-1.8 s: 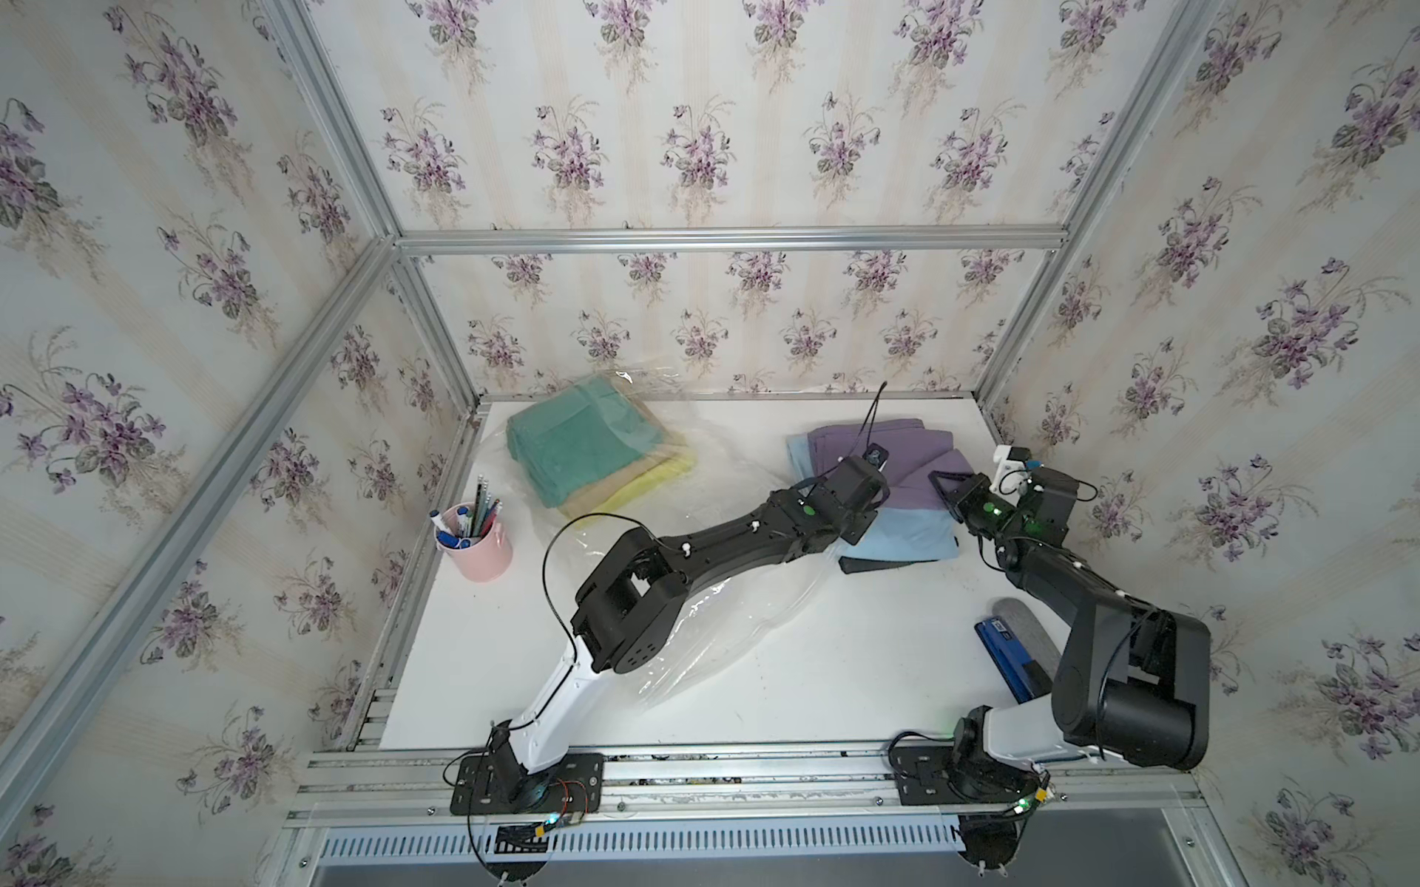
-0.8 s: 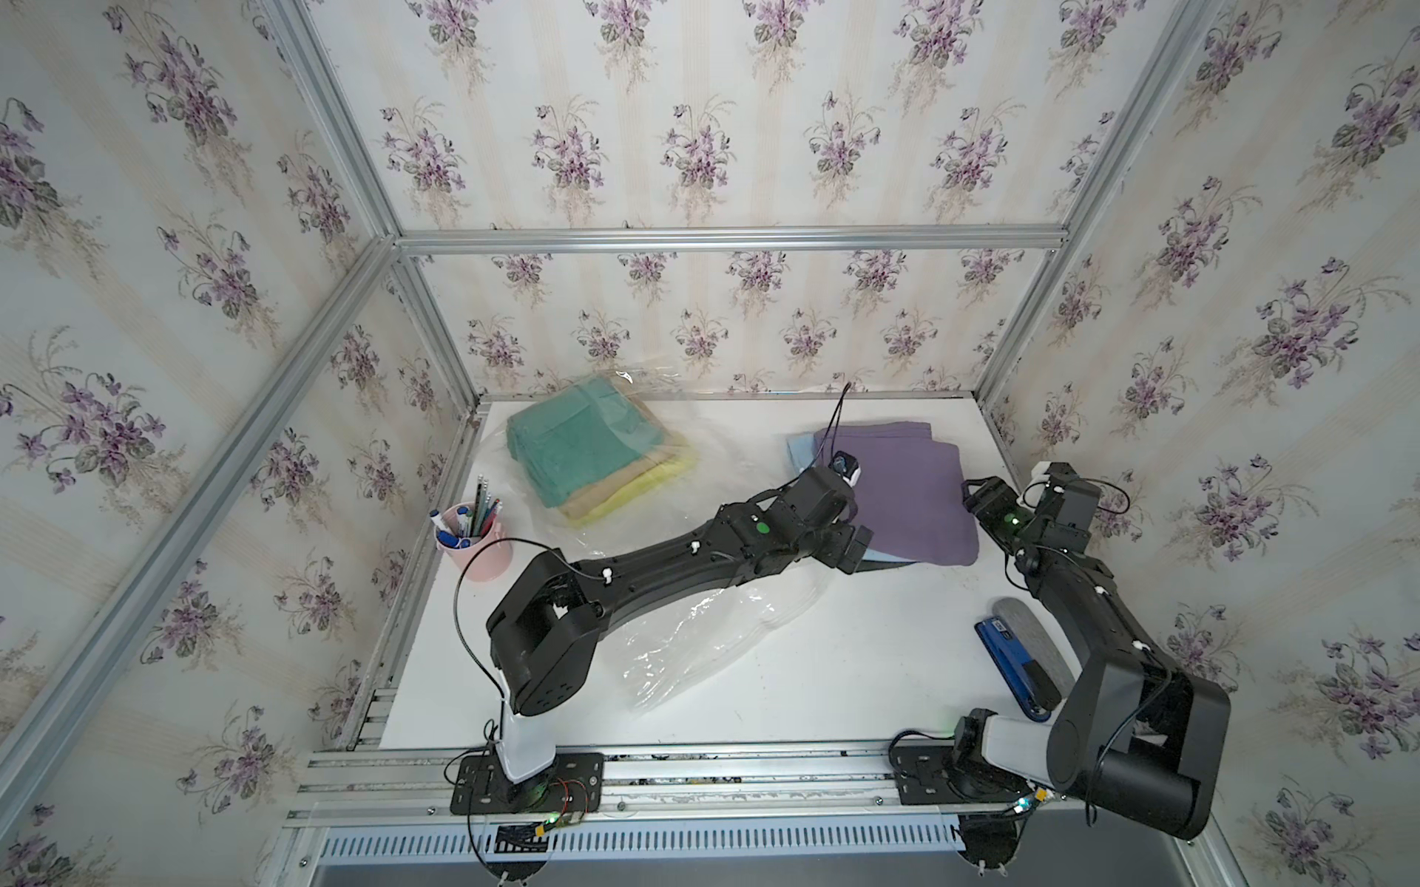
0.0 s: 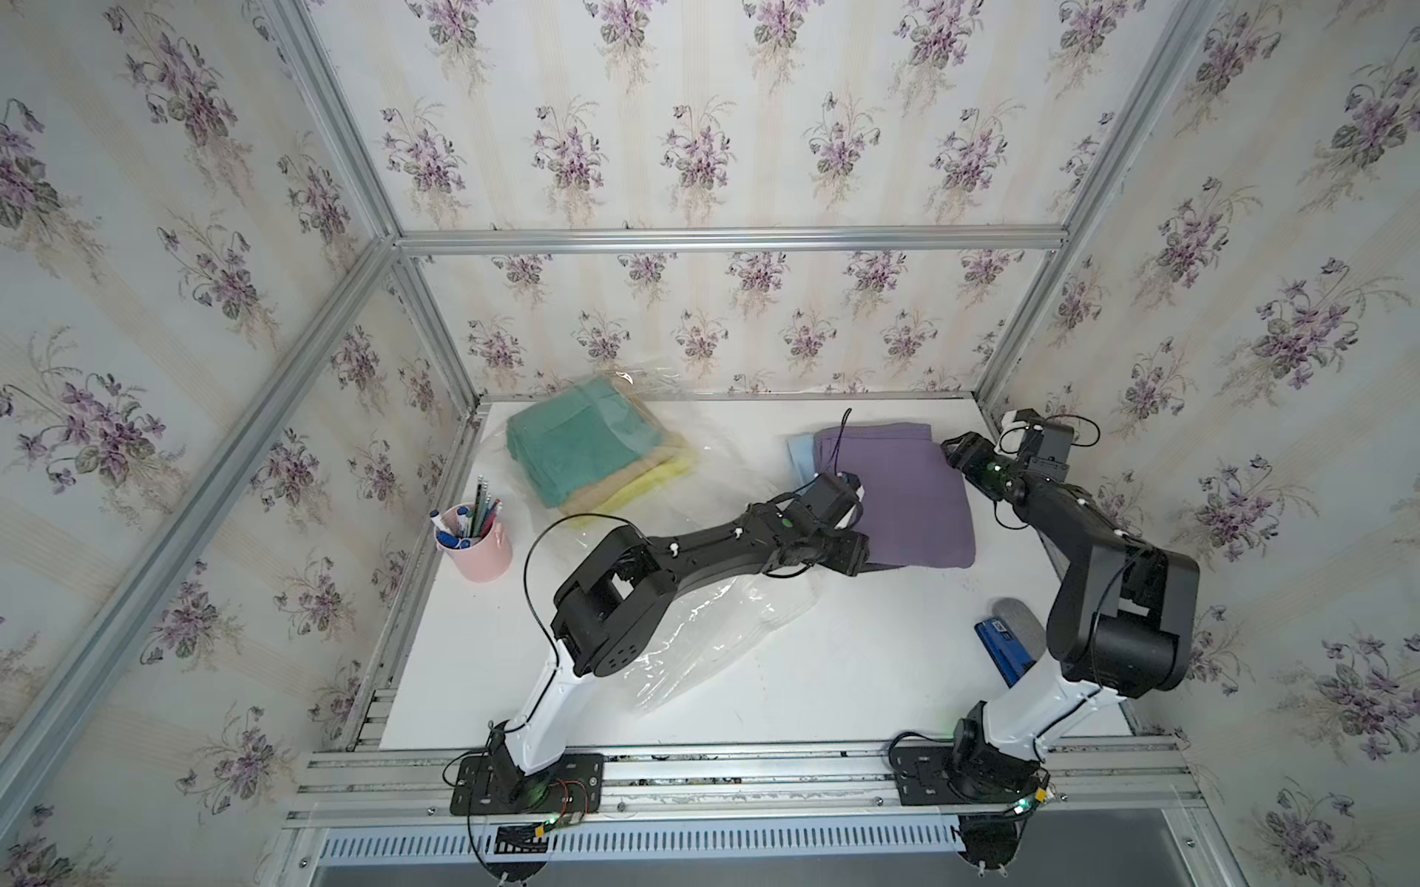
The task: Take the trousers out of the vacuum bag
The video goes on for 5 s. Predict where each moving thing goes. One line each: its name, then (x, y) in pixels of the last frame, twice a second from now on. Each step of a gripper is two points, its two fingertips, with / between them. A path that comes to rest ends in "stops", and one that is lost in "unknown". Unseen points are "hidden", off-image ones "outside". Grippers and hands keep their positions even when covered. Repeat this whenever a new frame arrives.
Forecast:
robot's left gripper: (836, 545)/(867, 556) (827, 541)/(858, 552) (812, 476)/(848, 482) (821, 462)/(848, 463) (826, 454)/(845, 454) (830, 449)/(833, 449) (817, 445)/(820, 445) (804, 454)/(822, 452) (787, 443)/(834, 440) (737, 488)/(788, 495) (710, 510)/(763, 519)
robot's right gripper: (943, 444)/(967, 464) (939, 446)/(947, 452) (934, 444)/(935, 445) (933, 443)/(934, 444) (934, 445)/(935, 445) (937, 437)/(938, 438) (924, 420)/(925, 420) (917, 424)/(930, 433) (904, 428)/(946, 448) (861, 432)/(907, 440) (858, 437)/(905, 441)

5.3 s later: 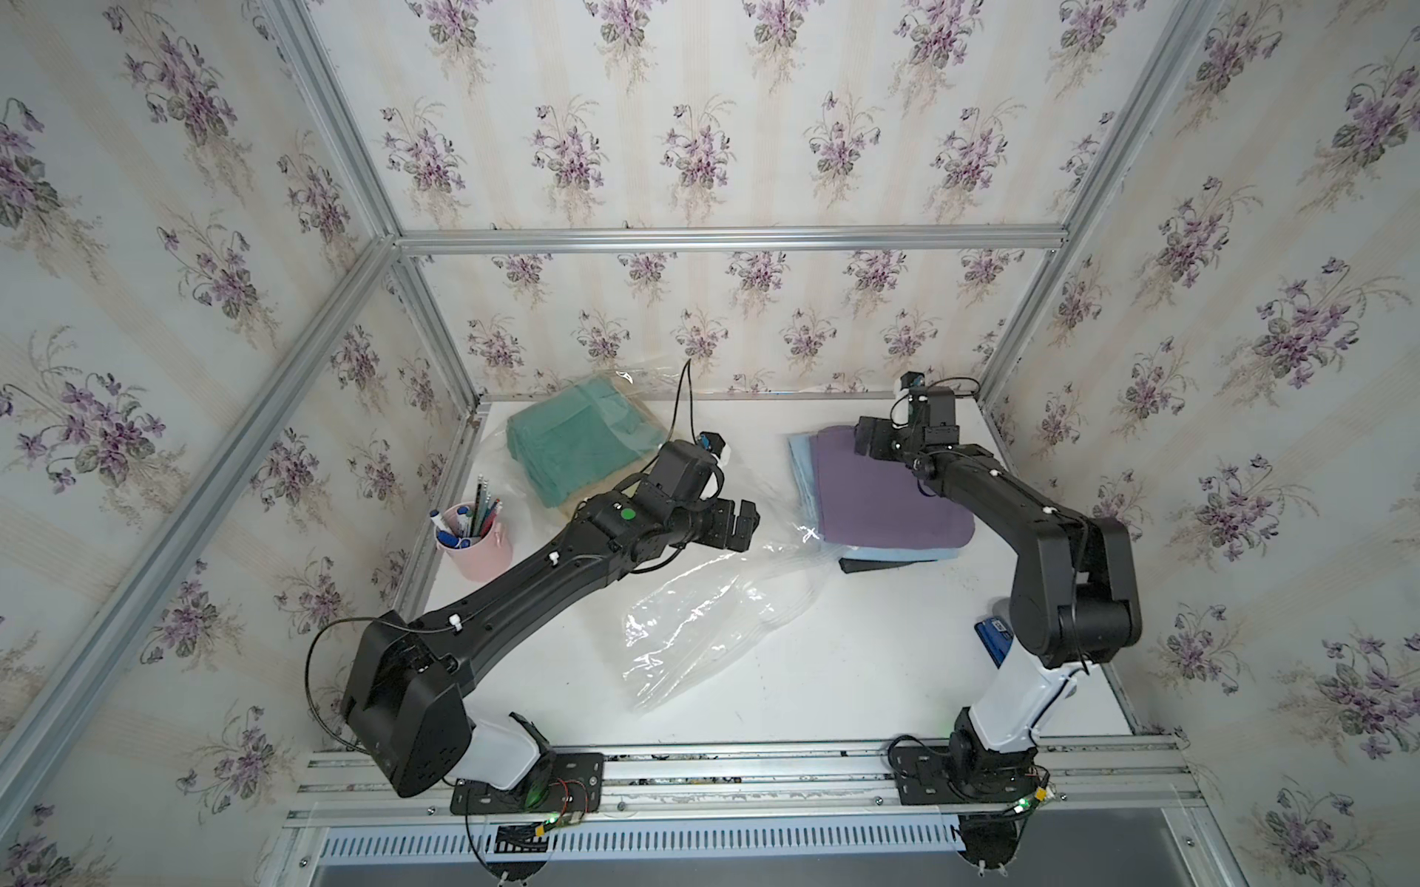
robot's left gripper: (703, 508)/(757, 521) (697, 544)/(752, 573) (710, 568)/(754, 602) (731, 586)/(741, 593) (744, 569)/(746, 570) (748, 547)/(750, 549) (739, 526)/(741, 527) (733, 529)/(735, 530) (733, 532)/(735, 533) stops
robot's right gripper: (856, 430)/(905, 435) (839, 484)/(873, 498) (842, 540)/(864, 551) (827, 592)/(837, 601) (777, 600)/(785, 608) (721, 590)/(728, 597) (694, 608)/(702, 615) (670, 604)/(684, 611) (654, 546)/(669, 557) (641, 499)/(655, 510) (643, 466)/(654, 477)

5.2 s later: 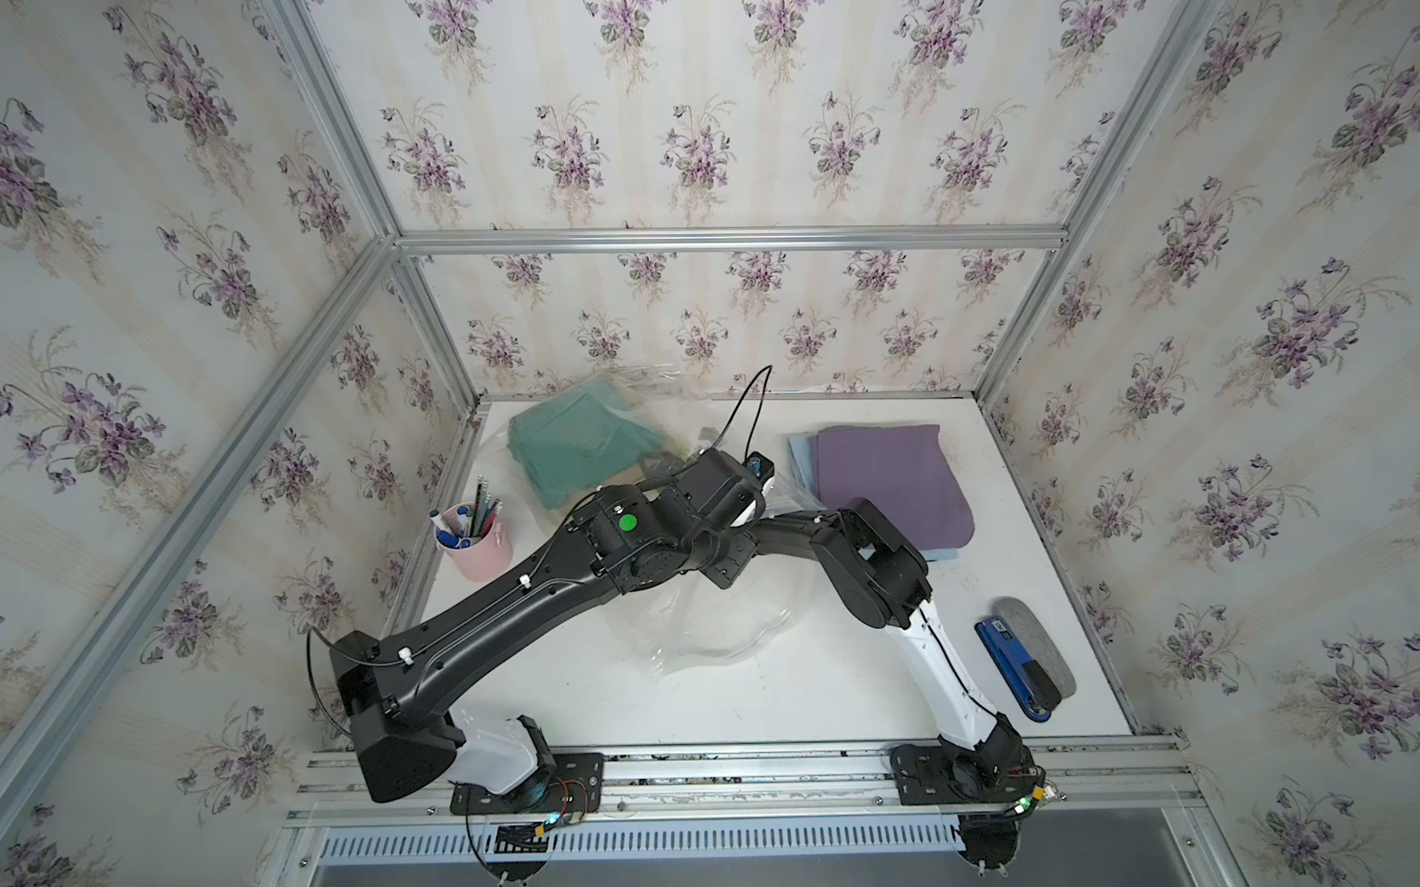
green folded trousers: (581, 439) (581, 439) (581, 439) (582, 440) (589, 444) (612, 457) (635, 472) (639, 478) (644, 483) (649, 488) (650, 492)
tan folded trousers: (599, 448) (599, 448) (599, 448) (599, 449) (604, 454) (626, 470) (649, 489) (654, 496) (658, 499) stops
yellow folded trousers: (610, 461) (610, 461) (610, 461) (610, 461) (610, 461) hidden hidden hidden (670, 517) stops
clear plastic vacuum bag: (661, 510) (661, 510) (661, 510) (661, 510) (664, 512) (673, 520) (683, 530) (686, 534) stops
robot's left gripper: (735, 540)/(737, 542) (738, 545)/(740, 546) (739, 546)/(741, 547) (738, 545)/(740, 547) (736, 543)/(738, 544) (727, 538)/(729, 540) (726, 540)/(728, 541) (719, 543)/(748, 559) (663, 538)/(725, 564) (582, 580)/(644, 568) (604, 603)/(635, 586)
robot's right gripper: (640, 456)/(650, 466) (641, 450)/(650, 459) (643, 447)/(650, 456) (643, 441)/(648, 447) (645, 443)/(646, 444) (662, 446)/(663, 447) (701, 492)/(703, 494) (689, 480)/(701, 496) (685, 475)/(686, 476) (693, 486)/(694, 488) (695, 488)/(696, 489)

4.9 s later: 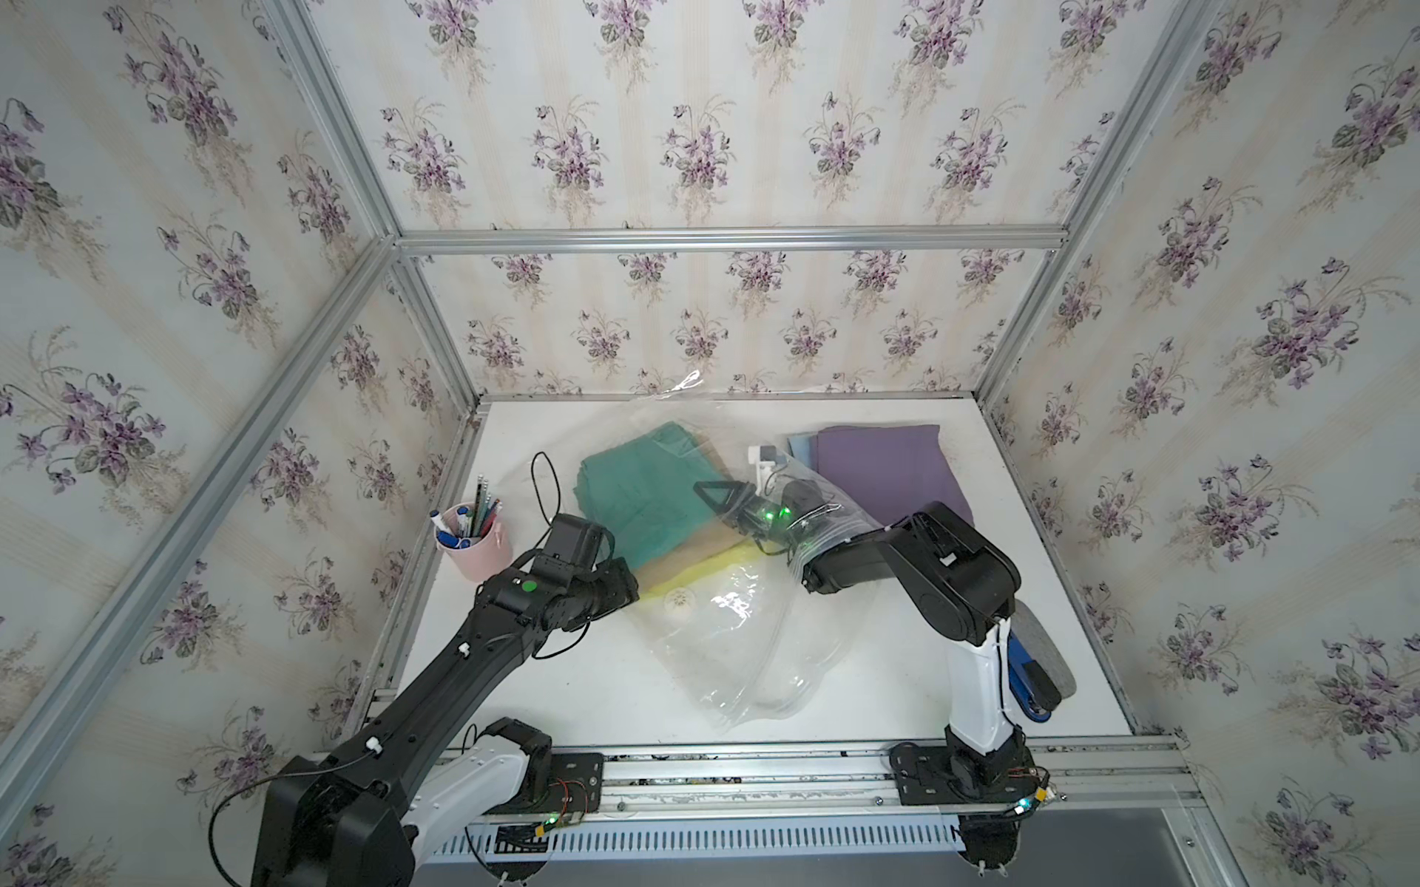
green folded trousers: (650, 492) (650, 493) (657, 504) (688, 538) (712, 563) (746, 587) (763, 600) (777, 610) (785, 616) stops
clear plastic vacuum bag: (692, 539) (693, 538) (699, 538) (710, 546) stops
robot's left gripper: (599, 603)/(636, 585) (627, 597)/(631, 595) (626, 590)/(627, 589) (620, 582)/(621, 582) (620, 582)/(621, 581) (617, 582)/(619, 581) (618, 572)/(619, 572) (605, 542)/(648, 526) (662, 525)/(720, 535) (779, 543)/(836, 594) (852, 632)/(896, 706)
robot's right gripper: (695, 487)/(697, 489) (694, 486)/(695, 487) (692, 484)/(693, 485) (731, 527)/(732, 529) (772, 570)/(773, 571) (817, 596)/(819, 598) (850, 625)/(852, 628) (853, 625)/(856, 627) (859, 620)/(862, 623) stops

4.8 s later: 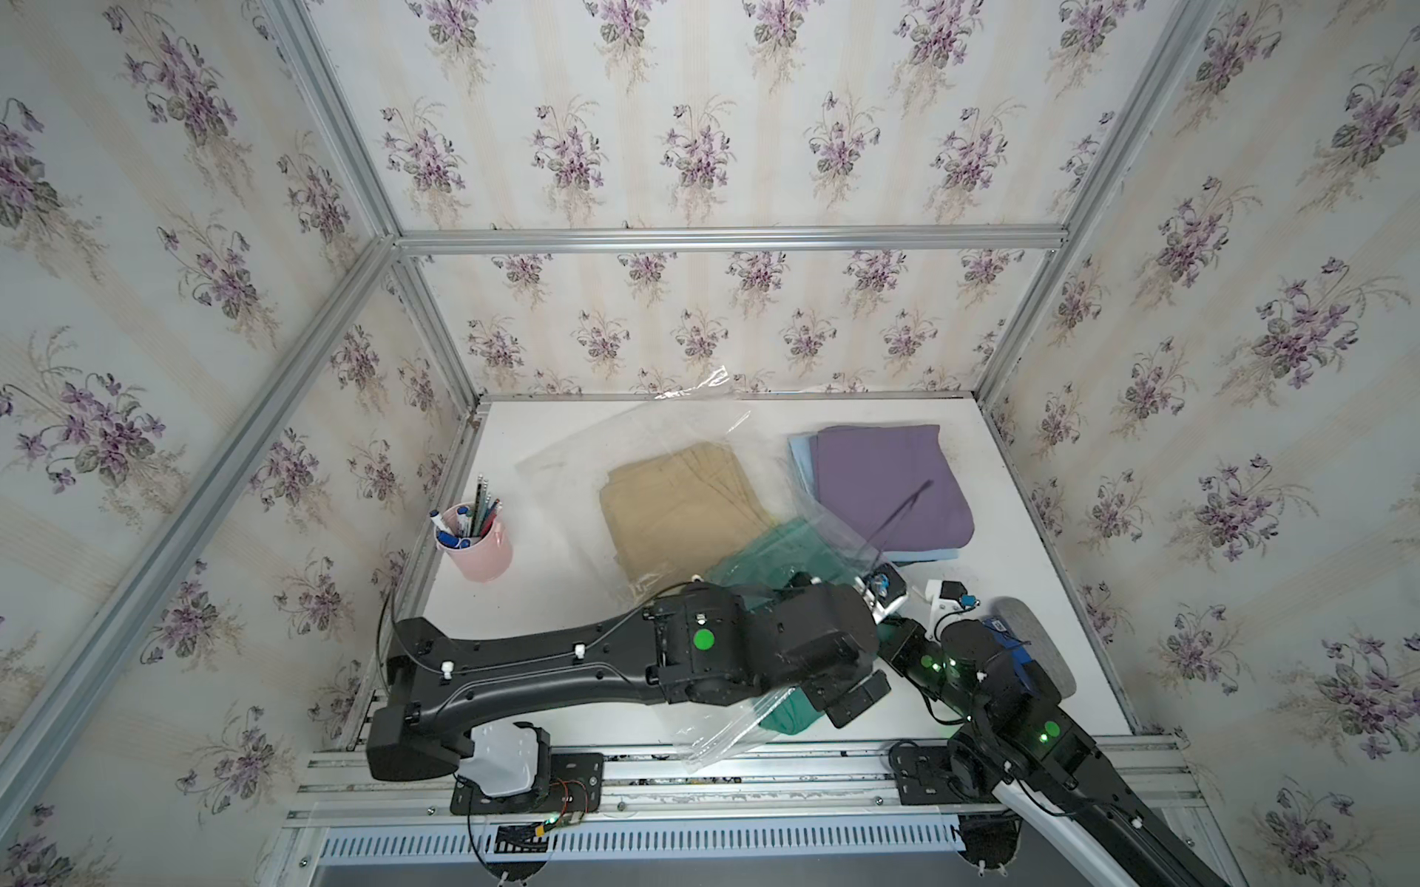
green folded trousers: (792, 619) (796, 616) (796, 616) (796, 616) (796, 616) (796, 616) (798, 615) (824, 609) (853, 604) (876, 608) (890, 608)
tan folded trousers: (681, 514) (681, 514) (681, 514) (681, 514) (681, 514) (681, 514) (681, 514) (690, 523) (701, 536) (707, 544) (710, 546)
yellow folded trousers: (690, 530) (690, 530) (690, 530) (690, 530) (690, 530) (690, 530) (690, 530) (699, 537) (710, 548) (716, 555) (718, 557)
robot's left gripper: (828, 603)/(879, 674) (848, 652)/(885, 718) (816, 675)/(857, 740) (793, 670)/(833, 728) (779, 679)/(817, 736) (785, 685)/(812, 728) (796, 700)/(798, 703) (807, 679)/(812, 687) (816, 665)/(822, 673) (815, 658)/(822, 667) (821, 653)/(828, 662)
robot's right gripper: (866, 619)/(868, 621) (873, 625)/(875, 627) (872, 625)/(874, 628) (872, 627)/(874, 629) (870, 627)/(872, 630) (870, 626)/(872, 628) (870, 625)/(872, 627) (888, 608)/(890, 610) (912, 598)/(914, 599) (916, 590)/(919, 591) (926, 580)/(928, 580)

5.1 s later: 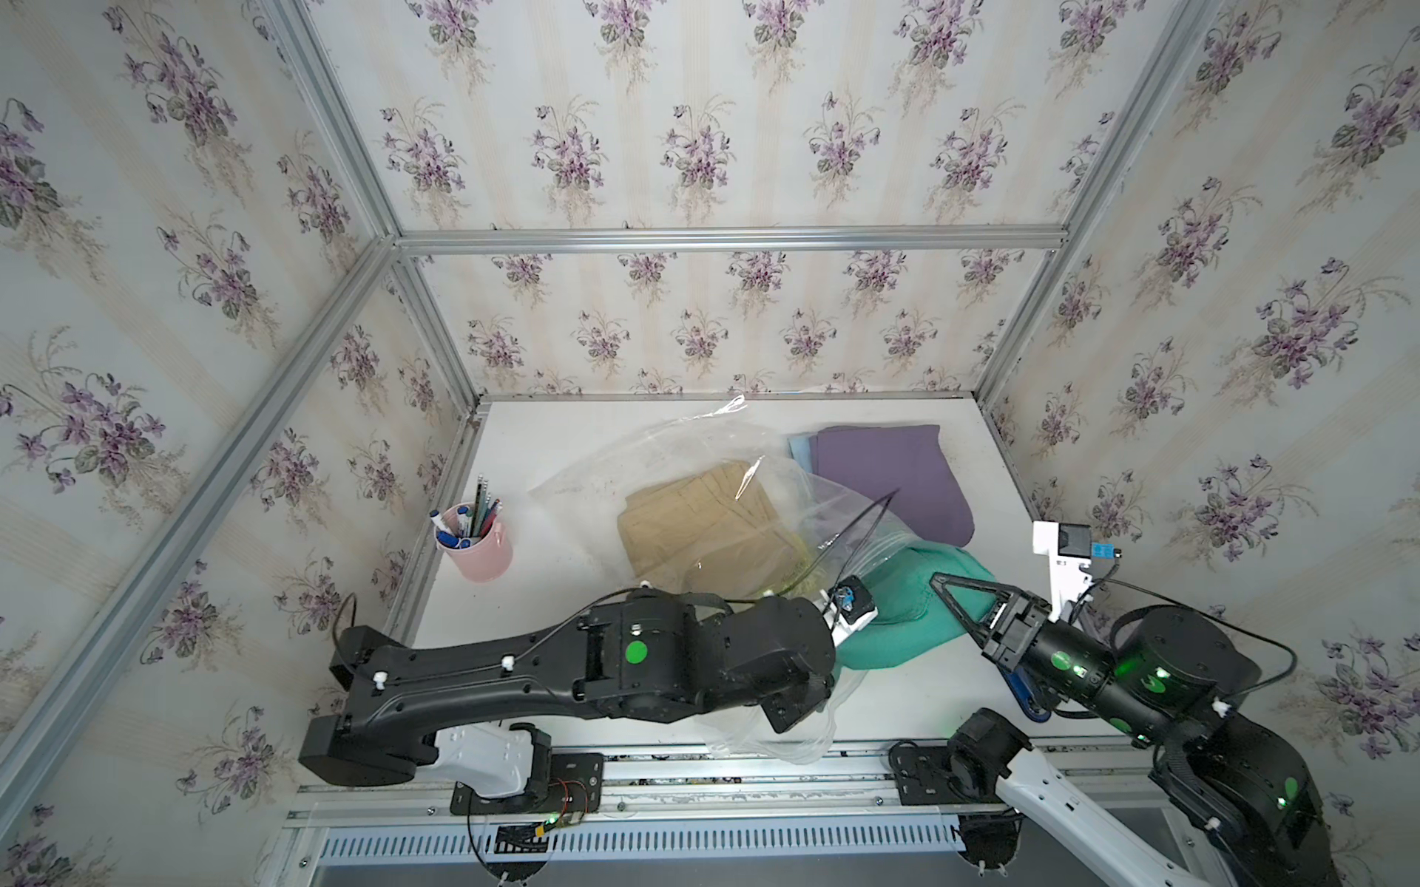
green folded trousers: (892, 608) (896, 579) (879, 472) (854, 390) (876, 376) (882, 375) (883, 368) (885, 369) (879, 388) (883, 408) (899, 430)
clear plastic vacuum bag: (721, 565) (717, 568) (732, 570) (741, 588) stops
robot's left gripper: (822, 651)/(829, 661) (835, 621)/(840, 633) (813, 517)/(821, 529) (797, 416)/(806, 425) (829, 380)/(837, 388) (831, 362)/(838, 367) (823, 348)/(830, 351) (829, 352)/(836, 354) (829, 364)/(836, 366) (838, 388)/(844, 390) (847, 430)/(856, 435)
robot's right gripper: (933, 576)/(935, 576) (934, 518)/(934, 516) (908, 402)/(911, 400) (883, 335)/(887, 334) (915, 317)/(920, 317) (924, 330)/(927, 332) (922, 332)/(925, 333) (922, 333)/(925, 334) (919, 358)/(921, 360) (926, 388)/(928, 389) (938, 427)/(941, 428)

